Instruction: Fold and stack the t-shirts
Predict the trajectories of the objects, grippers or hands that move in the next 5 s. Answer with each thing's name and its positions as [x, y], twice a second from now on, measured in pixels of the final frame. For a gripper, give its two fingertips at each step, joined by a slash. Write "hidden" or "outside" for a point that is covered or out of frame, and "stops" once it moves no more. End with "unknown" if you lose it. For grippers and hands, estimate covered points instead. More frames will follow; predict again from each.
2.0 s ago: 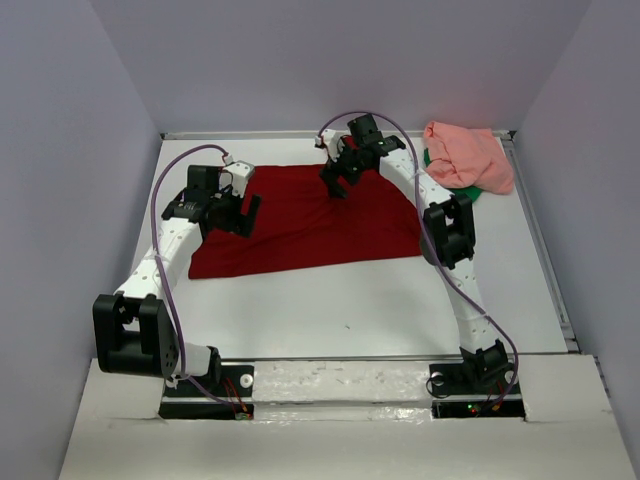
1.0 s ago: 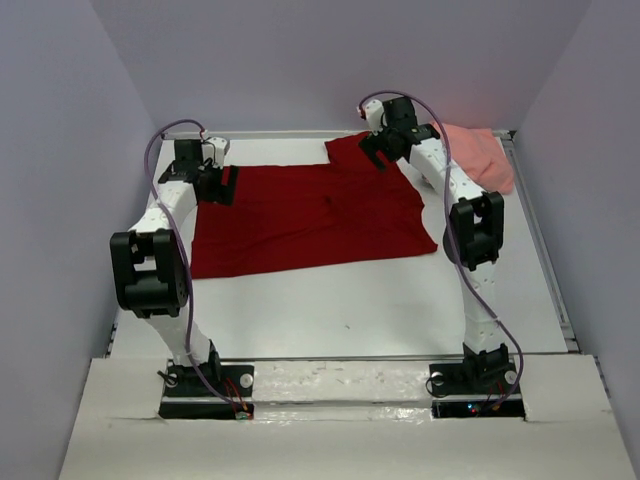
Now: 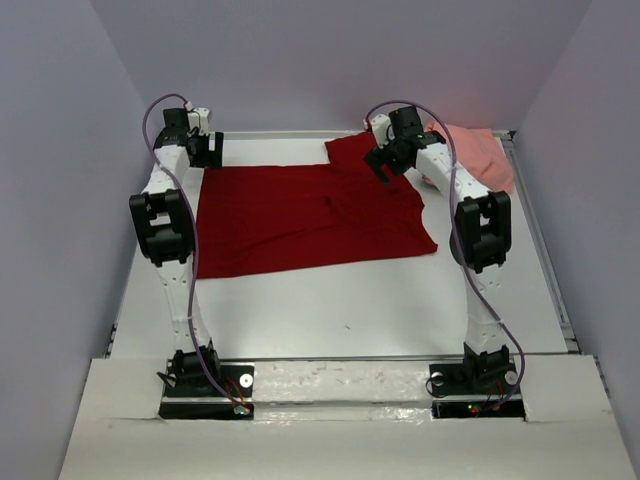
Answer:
robot's left gripper: [195, 162]/[222, 165] [203, 168]/[228, 169] [200, 169]/[226, 170] [202, 171]/[227, 173] [205, 169]/[226, 170] [207, 170]/[225, 171] [205, 170]/[223, 171] [205, 171]/[220, 170] [202, 172]/[210, 171] [203, 172]/[211, 172] [210, 172]/[213, 171]

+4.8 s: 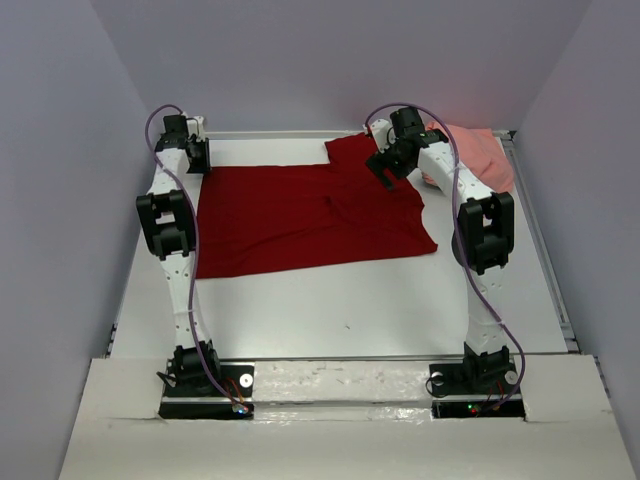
robot's left gripper: [206, 172]/[212, 172] [214, 171]/[215, 171] [214, 170]/[214, 170] [213, 174]/[213, 174] [214, 176]/[214, 176] [215, 177]/[215, 177] [219, 177]/[219, 177] stops
robot's right gripper: [385, 186]/[405, 167] [385, 186]/[405, 167] [372, 170]/[394, 152] [380, 164]/[403, 147] [413, 160]/[438, 147] [408, 162]/[430, 150] [400, 155]/[422, 143] [398, 160]/[417, 150] [392, 171]/[409, 162] [389, 166]/[407, 156] [387, 169]/[402, 160]

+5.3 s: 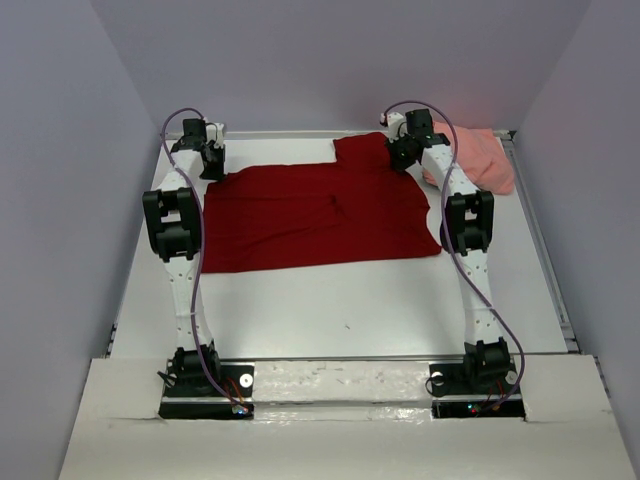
dark red t-shirt: [322, 211] [323, 212] [324, 212] [325, 212] [324, 211] [324, 214] [325, 220] [326, 226] [327, 229] stops
robot's left gripper: [224, 179]/[224, 179] [222, 181]/[222, 181] [217, 169]/[217, 169] [218, 167]/[218, 167] [215, 157]/[215, 157] [216, 166]/[216, 166] [216, 170]/[216, 170] [218, 183]/[218, 183] [217, 186]/[217, 186] [218, 201]/[218, 201] [201, 200]/[231, 207]
robot's right gripper: [393, 167]/[393, 167] [395, 168]/[395, 168] [402, 166]/[402, 166] [403, 159]/[403, 159] [408, 161]/[408, 161] [413, 161]/[413, 161] [417, 173]/[417, 173] [420, 189]/[420, 189] [420, 202]/[420, 202] [418, 211]/[418, 211] [411, 222]/[421, 215]

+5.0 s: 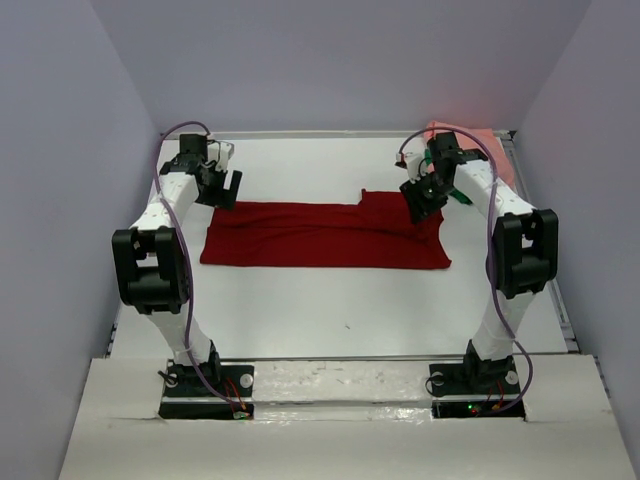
robot's left gripper: [202, 200]/[232, 207] [202, 177]/[233, 183] [220, 172]/[250, 179] [219, 178]/[250, 186] [220, 179]/[251, 187] [221, 185]/[251, 193] [220, 186]/[250, 193] [222, 186]/[252, 194] [222, 186]/[252, 194] [224, 185]/[254, 193] [222, 178]/[253, 187]
robot's right gripper: [412, 222]/[421, 216] [411, 210]/[427, 199] [404, 181]/[419, 172] [411, 187]/[423, 180] [413, 199]/[424, 193] [413, 193]/[424, 187] [419, 193]/[429, 189] [414, 196]/[423, 192] [417, 197]/[417, 197] [420, 188]/[420, 188] [427, 186]/[427, 186]

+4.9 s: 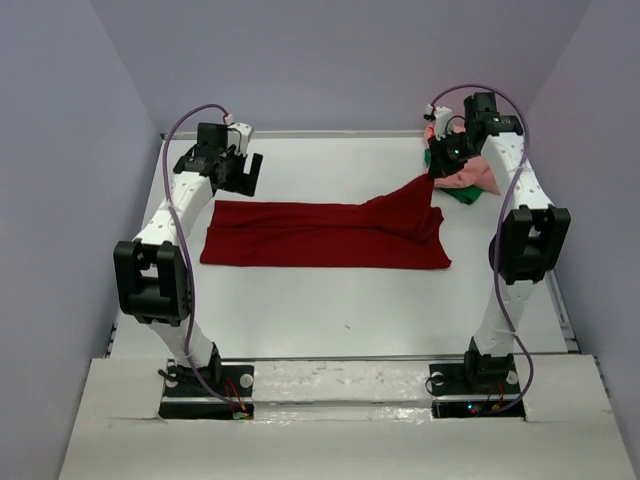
robot's left gripper: [223, 180]/[253, 188] [223, 181]/[253, 189] [223, 180]/[254, 189] [224, 180]/[255, 189] [224, 182]/[255, 191] [226, 182]/[257, 192] [227, 182]/[258, 192] [229, 189]/[259, 200] stops
robot's right gripper: [428, 178]/[428, 178] [419, 212]/[419, 212] [408, 232]/[408, 232] [405, 252]/[405, 252] [400, 281]/[400, 281] [395, 294]/[403, 286] [385, 268]/[395, 258] [375, 247]/[388, 234] [372, 244]/[386, 232] [370, 244]/[380, 234] [370, 254]/[378, 246]

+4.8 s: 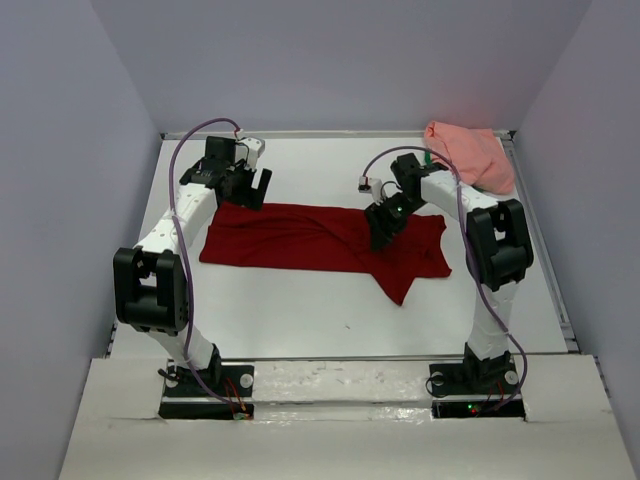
robot's left gripper: [233, 192]/[262, 203] [233, 192]/[263, 203] [234, 192]/[263, 203] [235, 192]/[264, 203] [236, 192]/[265, 204] [236, 192]/[265, 204] [238, 192]/[266, 204] [244, 193]/[272, 205] [262, 204]/[288, 218] [259, 202]/[286, 216] [253, 196]/[280, 209]
robot's right gripper: [370, 251]/[379, 243] [370, 254]/[378, 247] [371, 260]/[375, 255] [373, 258]/[373, 258] [370, 243]/[370, 243] [367, 238]/[369, 235] [391, 265]/[400, 254] [403, 287]/[411, 279] [404, 299]/[411, 292] [397, 309]/[404, 302] [393, 308]/[403, 301]

